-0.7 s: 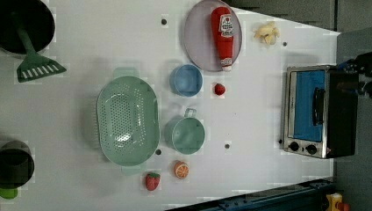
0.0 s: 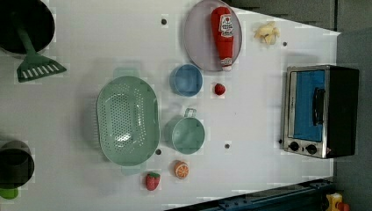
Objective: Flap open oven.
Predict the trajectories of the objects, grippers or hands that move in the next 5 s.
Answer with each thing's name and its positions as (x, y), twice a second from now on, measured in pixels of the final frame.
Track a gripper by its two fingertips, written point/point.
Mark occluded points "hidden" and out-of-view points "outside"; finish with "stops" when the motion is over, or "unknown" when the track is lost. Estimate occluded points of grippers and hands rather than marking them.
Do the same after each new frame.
blue toaster oven door with black handle: (307, 106) (307, 106) (307, 106) (307, 106) (307, 106) (307, 106) (307, 106) (307, 106) (301, 106) (291, 105) (281, 104)
robot gripper: outside outside outside (342, 109)/(342, 113) (332, 110)/(332, 114) (325, 110)/(325, 114) (321, 107)/(321, 110) (317, 105)/(317, 108) (303, 104)/(303, 108) (282, 105)/(282, 108) (261, 105)/(261, 108)

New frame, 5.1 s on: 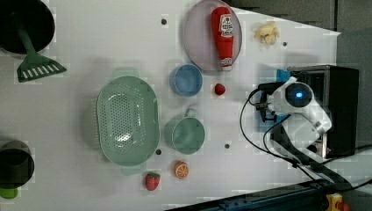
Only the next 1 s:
robot gripper: (256, 105)/(256, 108) (259, 97)/(260, 101) (263, 89)/(264, 93)

